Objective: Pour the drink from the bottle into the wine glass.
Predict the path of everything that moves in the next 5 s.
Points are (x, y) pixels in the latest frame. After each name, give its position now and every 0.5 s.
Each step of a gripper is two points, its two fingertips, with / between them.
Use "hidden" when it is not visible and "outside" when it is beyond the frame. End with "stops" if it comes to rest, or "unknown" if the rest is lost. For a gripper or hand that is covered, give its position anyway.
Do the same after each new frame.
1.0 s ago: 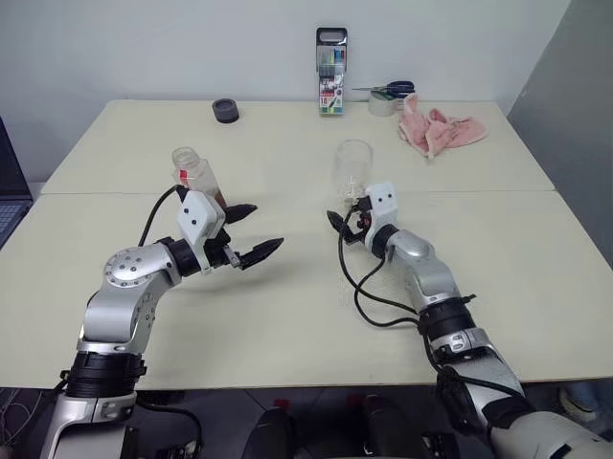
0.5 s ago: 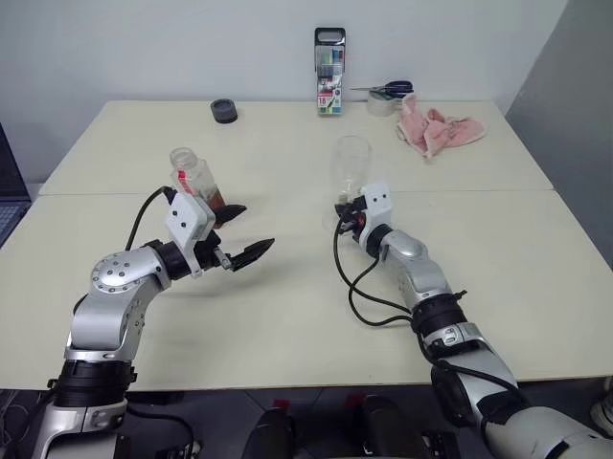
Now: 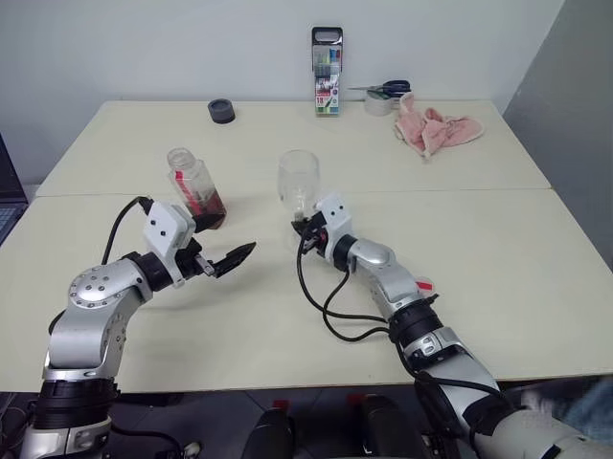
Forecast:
clear drink bottle with red label: (197, 189) (197, 189) (197, 189) (200, 189) (204, 187) (204, 187) (208, 184) (217, 177) (262, 133) (270, 125) (273, 120)
left gripper: (225, 215)/(257, 243) (226, 213)/(257, 241) (219, 227)/(254, 251) (184, 228)/(222, 242) (179, 201)/(216, 217) (183, 182)/(219, 198) (191, 171)/(225, 185) (202, 163)/(232, 174) (259, 118)/(289, 140) (290, 106)/(285, 135) (290, 104)/(281, 134)
right gripper: (291, 223)/(306, 217) (284, 228)/(312, 210) (306, 246)/(331, 221) (312, 281)/(332, 243) (306, 286)/(326, 244) (303, 279)/(323, 237) (304, 269)/(326, 226) (308, 253)/(333, 211) (319, 221)/(351, 186) (325, 215)/(358, 185) (328, 218)/(361, 188)

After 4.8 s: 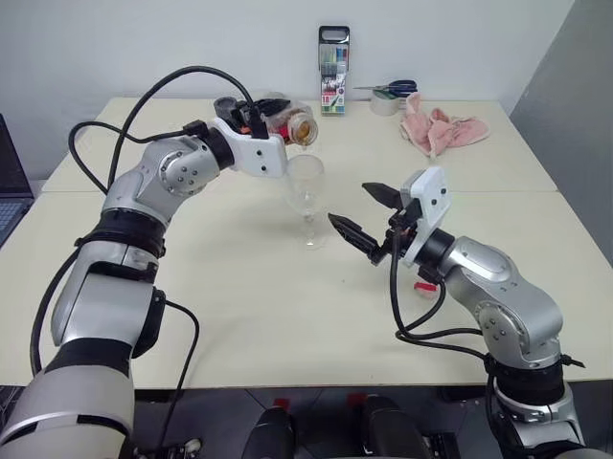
clear drink bottle with red label: (273, 120) (274, 120) (271, 118) (269, 115) (269, 112) (269, 110) (269, 108) (269, 106) (270, 106) (239, 121) (211, 149)
left gripper: (291, 101)/(283, 133) (288, 109)/(278, 137) (286, 106)/(276, 134) (284, 102)/(274, 131) (284, 99)/(274, 129) (284, 96)/(274, 126) (284, 94)/(274, 124) (283, 92)/(273, 123) (283, 90)/(275, 121) (235, 108)/(251, 126) (195, 139)/(228, 150)
right gripper: (328, 213)/(361, 185) (329, 225)/(361, 193) (331, 227)/(361, 195) (332, 227)/(363, 195) (333, 224)/(362, 189) (332, 225)/(362, 189) (332, 227)/(361, 191) (331, 230)/(360, 194) (326, 227)/(356, 188) (311, 239)/(337, 193) (300, 246)/(324, 197)

